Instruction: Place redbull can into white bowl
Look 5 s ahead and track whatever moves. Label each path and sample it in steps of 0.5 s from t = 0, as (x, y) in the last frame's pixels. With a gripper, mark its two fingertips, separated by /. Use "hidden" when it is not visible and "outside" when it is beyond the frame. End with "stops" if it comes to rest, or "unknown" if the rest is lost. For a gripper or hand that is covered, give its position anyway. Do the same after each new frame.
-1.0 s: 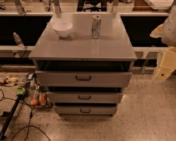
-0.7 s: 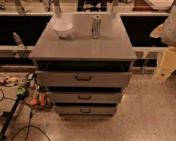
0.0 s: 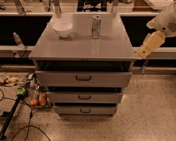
silver Red Bull can: (96, 27) (96, 27) (96, 27) (96, 27) (96, 27) (96, 27) (96, 27) (96, 27) (95, 26) (88, 22) (80, 15)
robot gripper: (137, 57)/(147, 25) (126, 47)/(143, 23) (118, 41)/(138, 24) (111, 39)/(130, 24) (104, 38)/(122, 24) (97, 35)/(114, 23) (90, 31)/(106, 21) (87, 29)/(100, 19) (86, 25)/(93, 20) (80, 19)/(86, 15) (71, 10)/(78, 7)

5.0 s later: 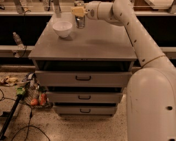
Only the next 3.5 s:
silver Red Bull can: (80, 15) (69, 10) (63, 8) (59, 8) (61, 11) (63, 18) (64, 21) (65, 23)
robot gripper: (71, 10)/(78, 7) (59, 4)/(66, 2) (53, 2)/(60, 0) (50, 2)/(57, 0) (52, 6)/(59, 3) (55, 14)/(61, 10) (55, 18)/(63, 13) (55, 19)/(64, 13)

